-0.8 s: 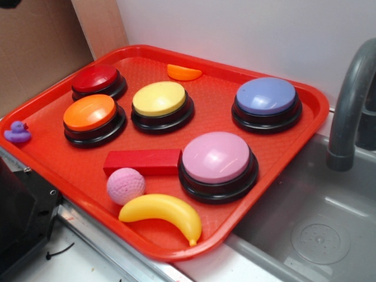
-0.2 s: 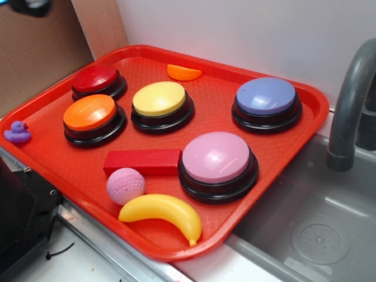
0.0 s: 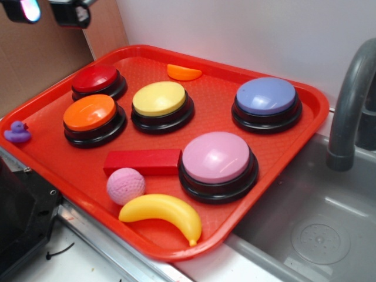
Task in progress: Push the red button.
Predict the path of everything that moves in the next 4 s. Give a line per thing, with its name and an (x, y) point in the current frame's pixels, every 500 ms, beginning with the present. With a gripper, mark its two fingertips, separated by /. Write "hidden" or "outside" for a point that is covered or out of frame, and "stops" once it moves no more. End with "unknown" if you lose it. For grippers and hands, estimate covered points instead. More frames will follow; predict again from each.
robot's right gripper: (34, 22)/(74, 25) (65, 52)/(102, 52) (76, 73)/(111, 73) (78, 74)/(112, 77) (68, 60)/(103, 63) (63, 52)/(98, 53) (60, 47)/(96, 48) (60, 39)/(97, 41) (60, 34)/(97, 36)

